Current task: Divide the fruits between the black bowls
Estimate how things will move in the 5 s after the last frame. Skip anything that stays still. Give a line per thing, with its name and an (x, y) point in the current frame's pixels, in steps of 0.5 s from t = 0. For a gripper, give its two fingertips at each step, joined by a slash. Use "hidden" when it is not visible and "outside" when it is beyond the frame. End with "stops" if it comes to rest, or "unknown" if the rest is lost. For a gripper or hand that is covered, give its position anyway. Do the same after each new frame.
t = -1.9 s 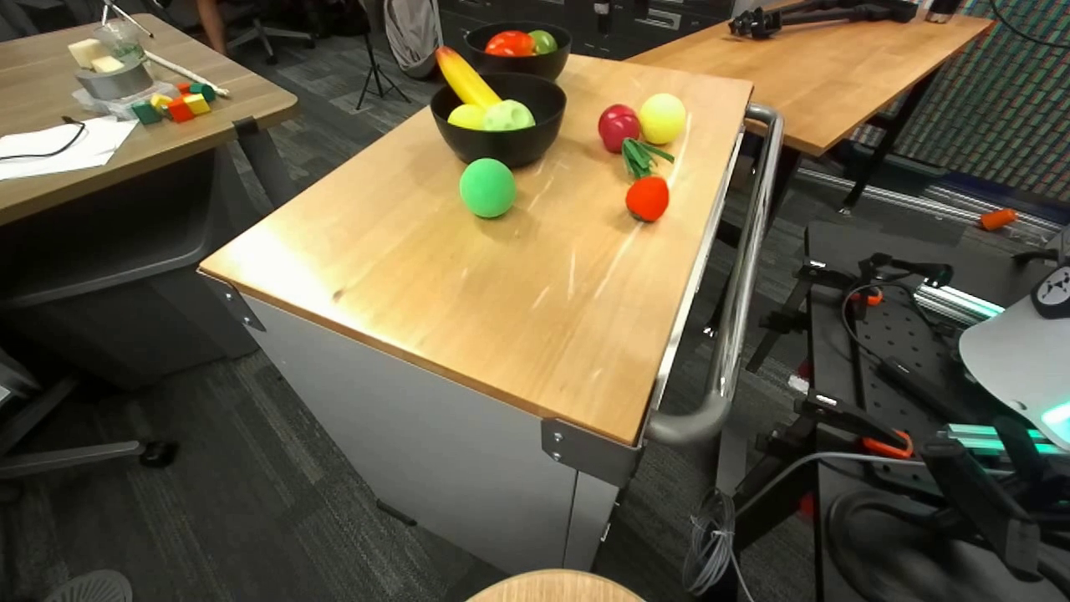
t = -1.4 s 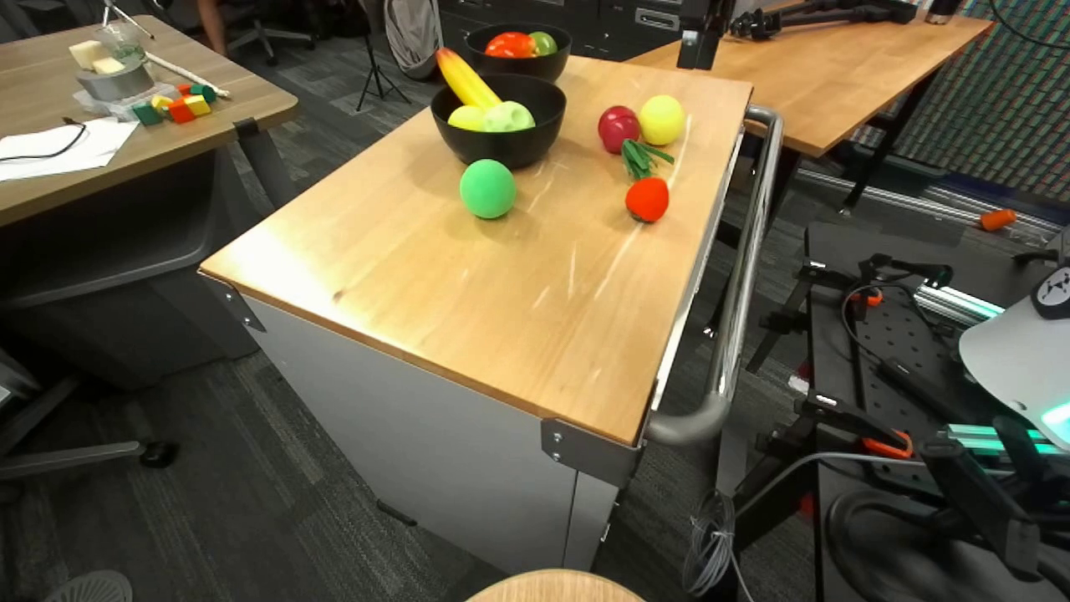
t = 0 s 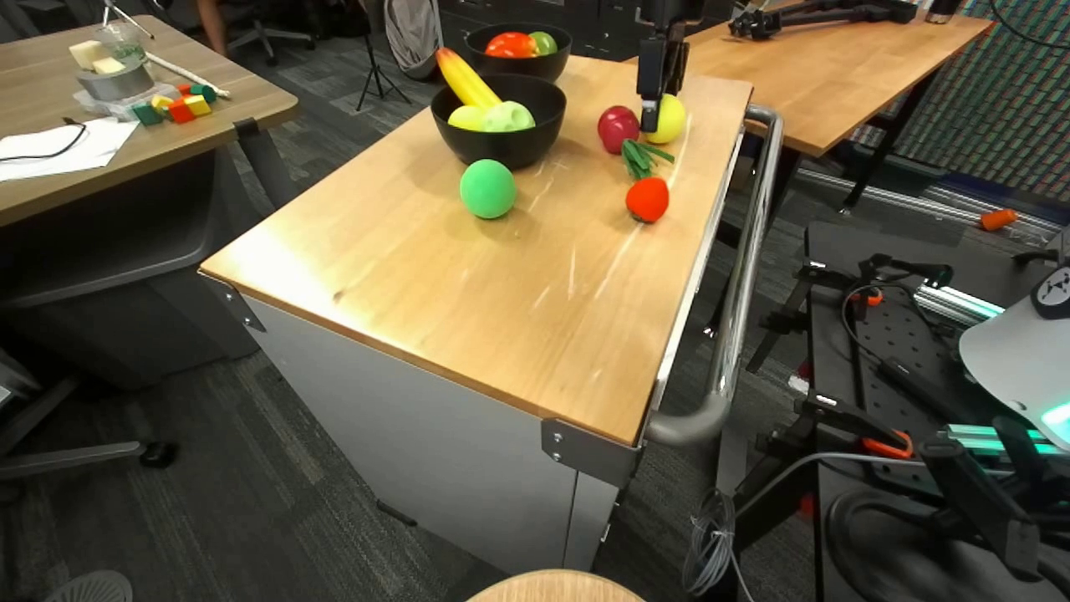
yellow lemon: (664, 119) (651, 62) hidden (528, 15) (520, 22) (509, 33) stops
gripper: (662, 128)/(651, 133) (654, 96)/(645, 104) outside/(580, 1) (534, 7)/(524, 26) (520, 11)/(511, 31) (524, 10)/(514, 33) outside outside (613, 2)/(592, 5) (629, 34)/(606, 48) (610, 91)/(585, 110)

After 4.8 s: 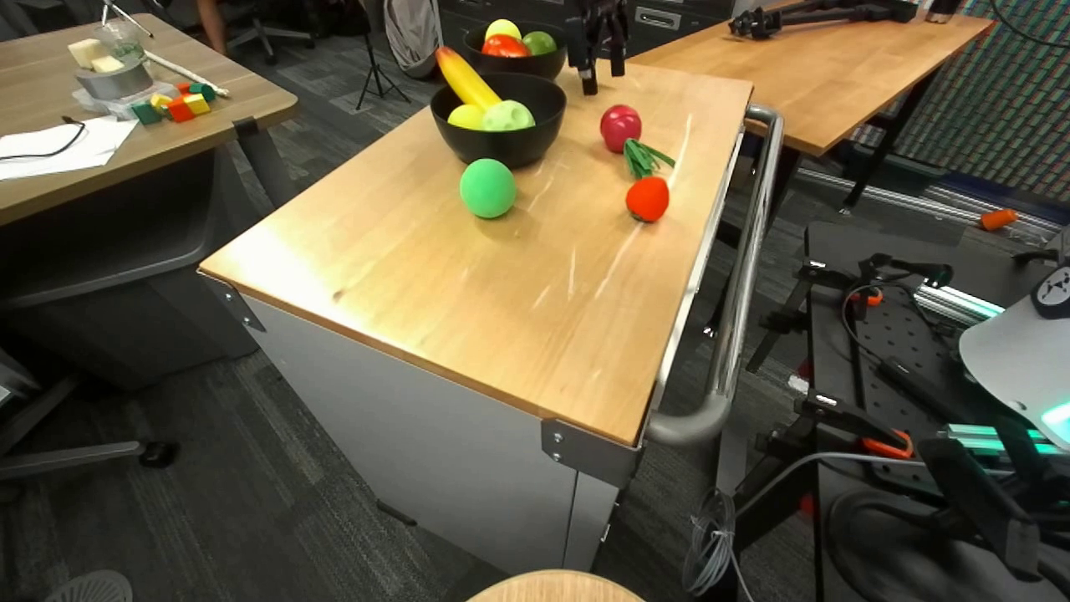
yellow banana: (470, 84) (470, 84) (470, 84) (470, 84) (470, 84) (469, 83) (476, 80) (495, 77) stops
pale green fruit: (508, 122) (508, 122) (508, 122) (508, 122) (508, 122) (508, 122) (501, 120) (488, 117) stops
gripper: (618, 78)/(594, 96) (609, 91)/(585, 110) (617, 77)/(594, 100) (644, 10)/(611, 41) (653, 17)/(621, 49) (613, 72)/(577, 89) (605, 85)/(567, 105) (608, 86)/(571, 109) (617, 72)/(578, 93) (635, 92)/(595, 112) (647, 108)/(604, 127)

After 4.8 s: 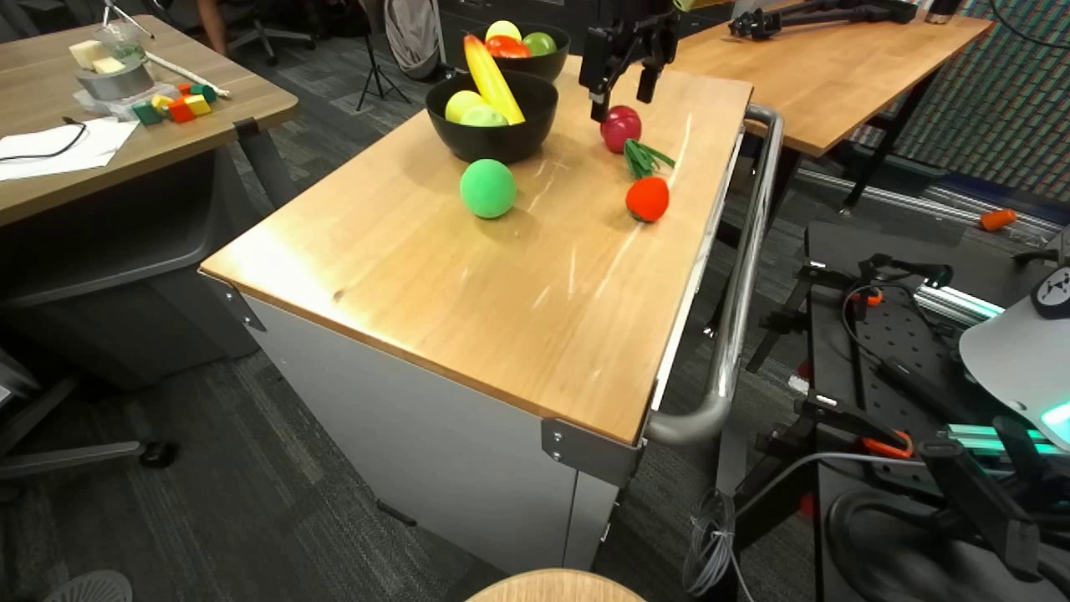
red radish with green leaves: (630, 140) (643, 139) (600, 105) (552, 68) (513, 43) (527, 87) (530, 95) stops
gripper: (641, 103)/(600, 122) (646, 127)/(611, 143) (633, 121)/(608, 134) (558, 10)/(537, 33) (486, 37)/(475, 58) (488, 33)/(484, 61) (501, 24)/(500, 51) (549, 59)/(537, 81) (516, 32)/(501, 49) outside/(506, 13) (599, 32)/(594, 63)

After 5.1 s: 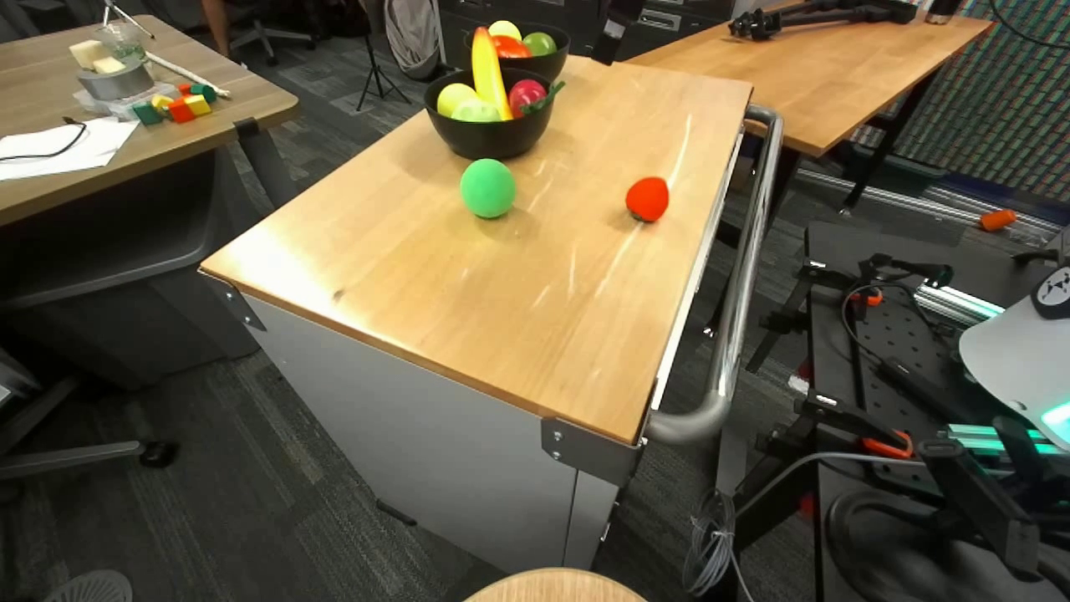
green ball: (487, 189) (487, 189) (487, 189) (483, 187) (479, 186) (475, 184) (476, 181) (467, 173) hidden hidden hidden
gripper: (605, 32)/(601, 63) (563, 97)/(560, 131) (513, 140)/(503, 178) (494, 173)/(475, 213) (480, 165)/(460, 210) (477, 159)/(461, 211) (484, 163)/(473, 218) (475, 172)/(469, 205) (440, 17)/(430, 51) outside outside

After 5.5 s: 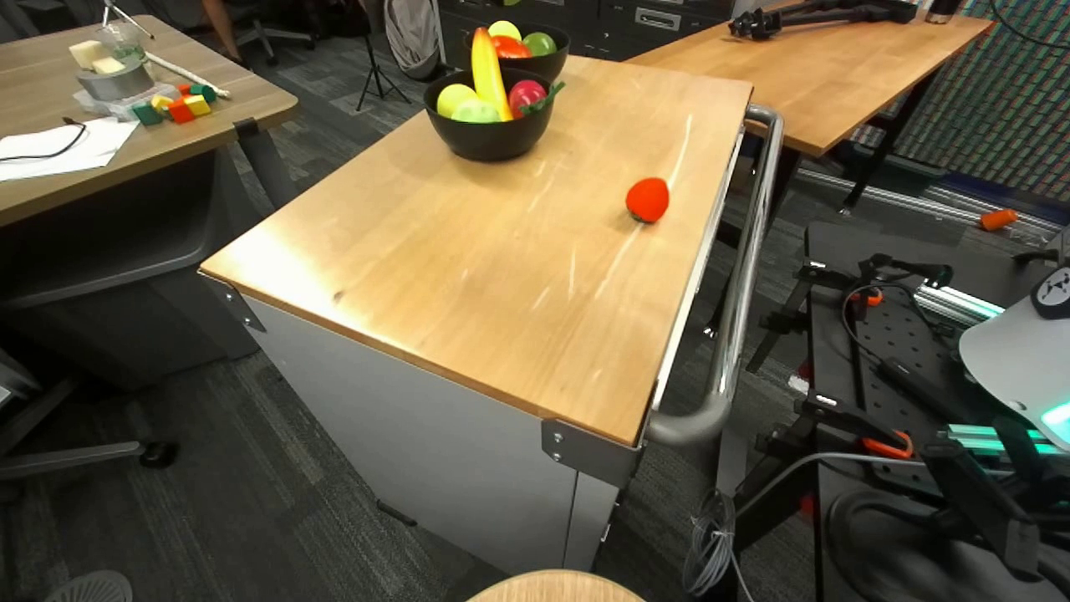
green ball: hidden (530, 13) (532, 22) (540, 40) stops
gripper: outside/(499, 3) (540, 10)/(517, 27) (545, 24)/(522, 44) outside outside outside outside (640, 29)/(602, 76) (709, 79)/(694, 131) (668, 108)/(646, 152) (660, 153)/(633, 192)

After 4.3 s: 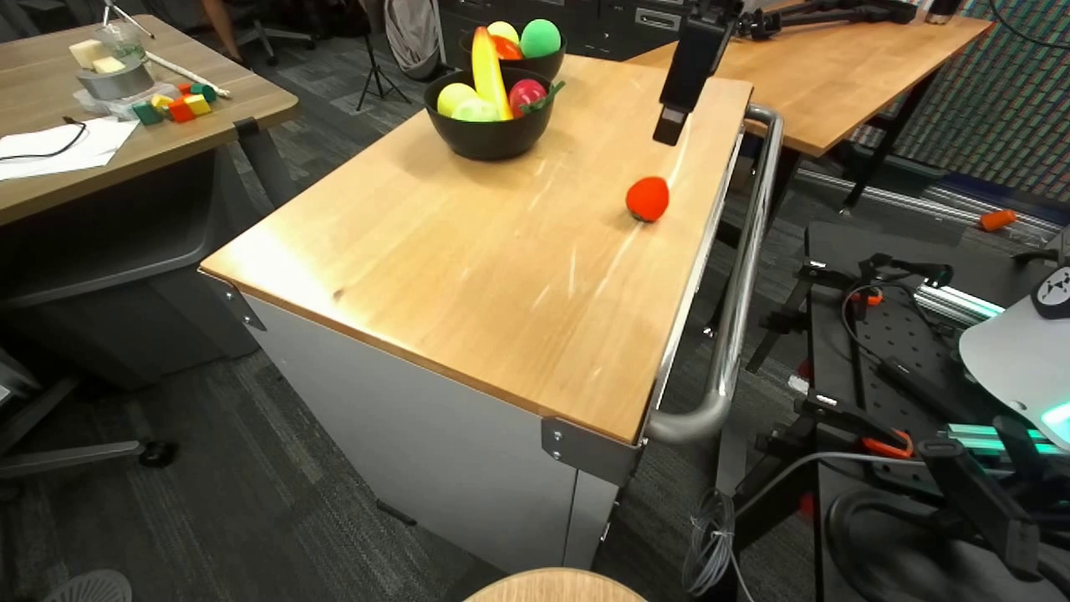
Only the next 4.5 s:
red strawberry: (647, 199) (647, 199) (641, 190) (632, 177) hidden (458, 13) (449, 27) (479, 34) (497, 89) (497, 89)
gripper: (685, 94)/(665, 141) (658, 140)/(632, 180) (661, 172)/(637, 210) (650, 190)/(637, 211) (559, 10)/(545, 34) outside/(464, 5) (456, 23)/(439, 38) (490, 21)/(475, 36) (515, 13)/(492, 41) outside

